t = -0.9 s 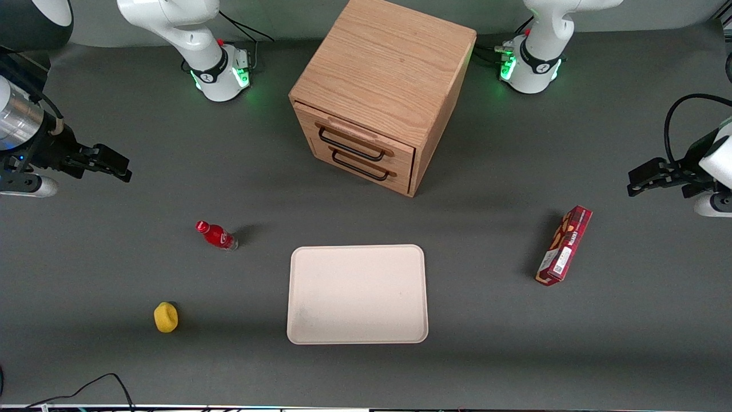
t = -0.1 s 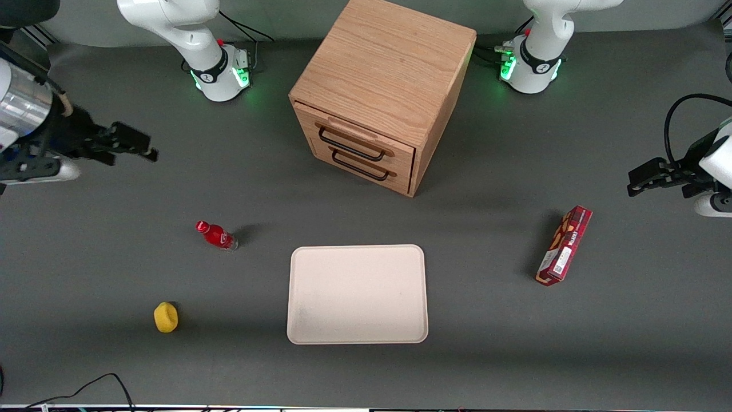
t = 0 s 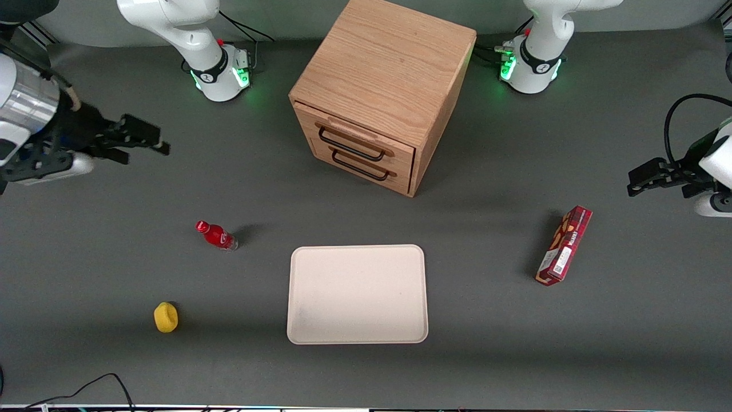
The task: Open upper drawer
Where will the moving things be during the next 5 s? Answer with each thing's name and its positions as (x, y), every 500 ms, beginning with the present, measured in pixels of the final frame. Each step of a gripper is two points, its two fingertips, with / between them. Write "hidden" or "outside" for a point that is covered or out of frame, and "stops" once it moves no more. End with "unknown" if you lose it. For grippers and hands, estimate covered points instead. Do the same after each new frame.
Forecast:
upper wooden drawer with black handle: (377, 95) (377, 95) (377, 95) (377, 95) (377, 95) (366, 117) (353, 140) (341, 164) (333, 179) stops
gripper: (129, 160)/(167, 151) (244, 171)/(271, 139) (320, 173)/(337, 138) (335, 177)/(351, 144) (339, 180)/(354, 149) (330, 203)/(346, 173) (315, 230)/(331, 200) (294, 256)/(310, 224) (274, 279)/(289, 244) (227, 257)/(252, 213) (95, 196)/(133, 165)

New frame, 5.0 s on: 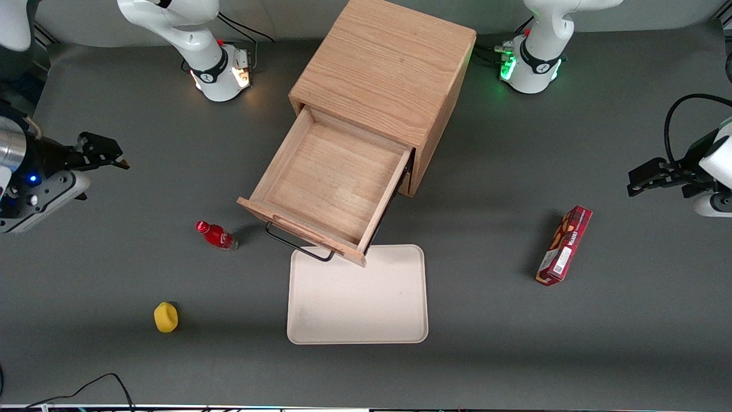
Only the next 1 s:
gripper: (89, 194)/(128, 166) (114, 170)/(154, 157) (100, 160)/(141, 158)

